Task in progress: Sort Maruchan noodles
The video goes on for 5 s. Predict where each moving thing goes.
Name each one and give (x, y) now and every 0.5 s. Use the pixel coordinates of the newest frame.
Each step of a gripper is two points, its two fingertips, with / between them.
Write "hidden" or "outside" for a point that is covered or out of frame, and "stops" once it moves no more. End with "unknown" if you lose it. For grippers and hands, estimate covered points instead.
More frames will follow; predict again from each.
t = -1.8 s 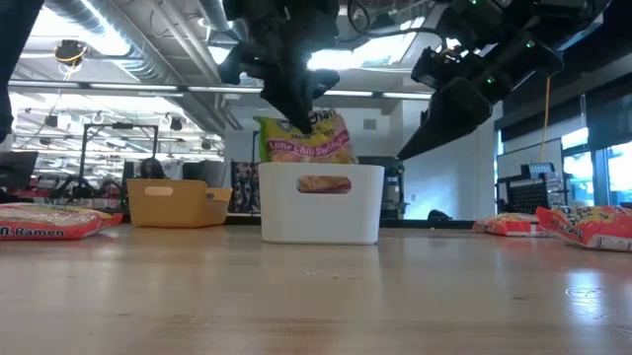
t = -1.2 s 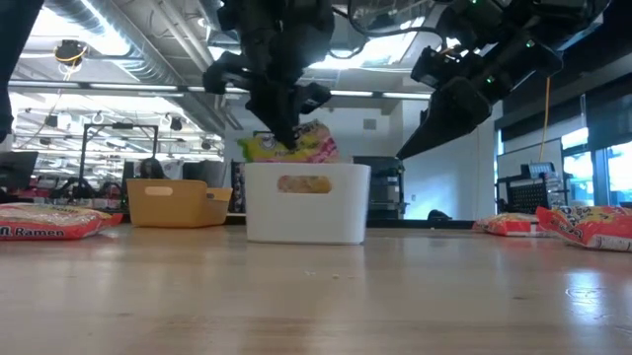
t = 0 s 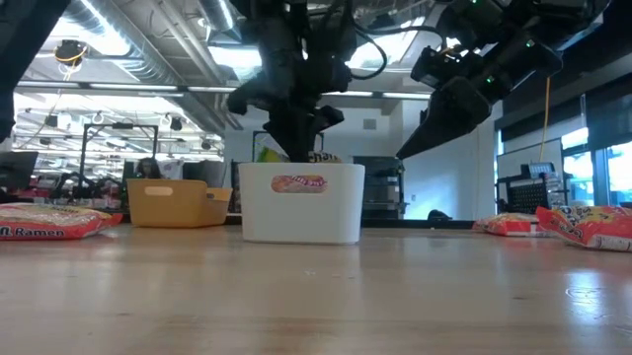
robot's left gripper: (306, 171)/(305, 171) (303, 157)/(294, 157) (209, 86)/(202, 79) (17, 72)/outside outside outside (75, 239)/(42, 231) (233, 197)/(208, 190) (146, 215)/(108, 218) (161, 233)/(128, 238) (173, 226)/(140, 229)
robot's right gripper: (400, 155)/(399, 157) (399, 154)/(398, 156) (392, 140)/(390, 145) (373, 95)/(366, 107) (374, 105)/(364, 122) (386, 110)/(376, 130) (382, 100)/(372, 122) (374, 105)/(371, 145) (333, 152)/(348, 196) (302, 215)/(330, 249) (265, 194)/(292, 257)

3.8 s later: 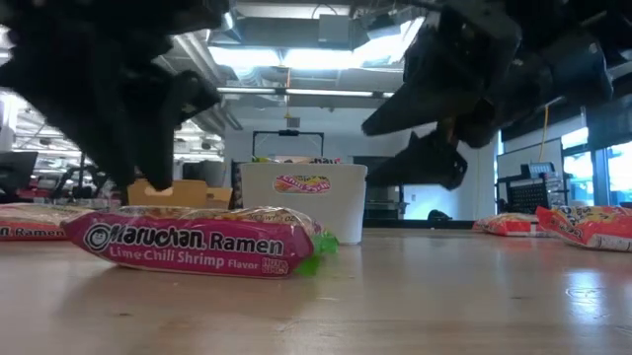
pink lime chili shrimp ramen packet: (200, 242) (206, 240) (212, 239) (215, 236) (210, 229) (223, 193) (261, 120) (302, 118) (309, 160) (305, 179) (307, 182)
robot's left gripper: (161, 184)/(128, 181) (159, 233)/(127, 238) (173, 227)/(141, 231) (187, 217)/(155, 220) (188, 212)/(154, 215) (174, 177)/(137, 172) (115, 98)/(76, 86) (139, 136)/(112, 134) (151, 139)/(128, 138) (155, 138)/(133, 138) (163, 140)/(142, 140)
robot's right gripper: (360, 134)/(366, 180) (303, 192)/(327, 231) (277, 211)/(306, 260) (249, 170)/(275, 239) (247, 174)/(263, 217) (252, 169)/(258, 188) (297, 78)/(300, 92) (317, 100)/(319, 103) (317, 143)/(317, 145) (319, 175)/(319, 175) (322, 182)/(323, 185)

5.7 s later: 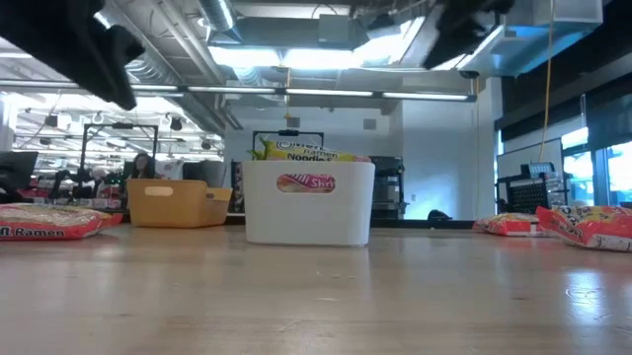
orange chicken ramen packet: (41, 222) (41, 222) (40, 221) (44, 221) (67, 224) (89, 228) (105, 230) (112, 232) stops
robot's left gripper: (132, 106)/(114, 99) (65, 149)/(60, 152) (19, 188)/(15, 195) (10, 226)/(6, 232) (29, 234)/(26, 234) (69, 247)/(64, 242) (147, 191)/(136, 179) (80, 189)/(54, 181) (126, 177)/(117, 178) (131, 211)/(124, 207) (117, 230)/(106, 202)
robot's right gripper: (437, 33)/(426, 67) (453, 75)/(442, 94) (405, 14)/(392, 40) outside outside outside outside (366, 44)/(337, 88) (280, 138)/(276, 162) (257, 146)/(258, 167) (257, 146)/(257, 166)

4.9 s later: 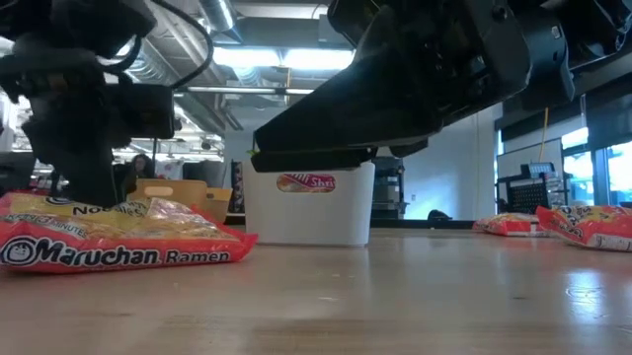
orange chicken ramen packet: (113, 235) (118, 234) (124, 234) (130, 234) (152, 188) (173, 142) (180, 112) (190, 122) (195, 146) (200, 169) (204, 189)
robot's left gripper: (118, 235)/(108, 212) (108, 245)/(104, 217) (124, 254)/(118, 234) (123, 240)/(122, 239) (145, 178)/(145, 178) (173, 107)/(173, 107) (179, 89)/(179, 89) (191, 106)/(190, 106) (192, 141)/(191, 141) (203, 169)/(203, 169) (212, 178)/(209, 181)
robot's right gripper: (257, 145)/(257, 165) (260, 168)/(259, 181) (255, 166)/(258, 178) (255, 167)/(259, 178) (317, 10)/(301, 50) (335, 42)/(323, 56) (328, 65)/(318, 78) (332, 86)/(320, 96) (326, 93)/(317, 100) (327, 106)/(317, 113) (331, 109)/(319, 118)

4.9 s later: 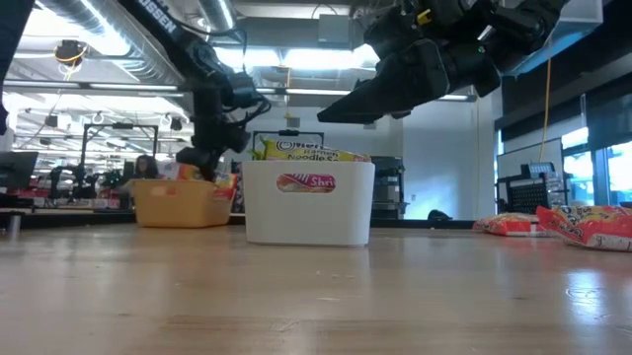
orange chicken ramen packet: (598, 228) (598, 228) (598, 228) (598, 228) (596, 228) (565, 232) (498, 237) (461, 235) (423, 233) (386, 231) (323, 232)
robot's left gripper: (211, 179)/(209, 181) (208, 161)/(203, 168) (232, 114)/(232, 113) (207, 136)/(201, 131) (165, 150)/(153, 140) (160, 141)/(145, 129) (164, 142)/(150, 131) (183, 164)/(165, 152) (187, 175)/(169, 162) (208, 174)/(193, 160) (214, 173)/(202, 159)
robot's right gripper: (331, 109)/(319, 118) (330, 109)/(320, 119) (348, 114)/(337, 131) (437, 99)/(427, 120) (584, 190)/(585, 190) (567, 244)/(567, 244) (450, 230)/(448, 231) (525, 195)/(523, 195) (457, 272)/(454, 271) (471, 194)/(471, 192) (390, 236)/(389, 234)

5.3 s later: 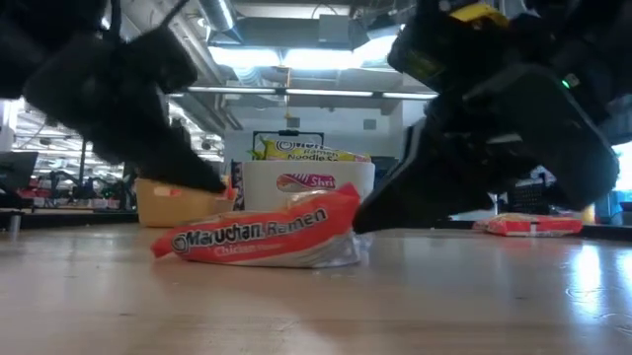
orange chicken ramen packet: (267, 233) (155, 250) (148, 252) (143, 255) (160, 256) (174, 244) (178, 244) (185, 242) (195, 240) (175, 225) (161, 131)
robot's left gripper: (223, 189)/(215, 180) (98, 220)/(42, 174) (221, 167)/(199, 140) (222, 204)/(198, 170) (215, 253)/(187, 213) (217, 242)/(205, 177) (223, 258)/(214, 198) (241, 248)/(231, 212) (230, 229)/(229, 227) (225, 158)/(224, 157) (174, 84)/(174, 84)
robot's right gripper: (352, 227)/(353, 226) (335, 213)/(335, 211) (322, 156)/(321, 165) (299, 175)/(282, 204) (299, 260)/(285, 239) (304, 276)/(294, 245) (303, 275)/(294, 244) (303, 276)/(295, 245) (313, 205)/(300, 201) (397, 115)/(365, 125) (404, 172)/(383, 157)

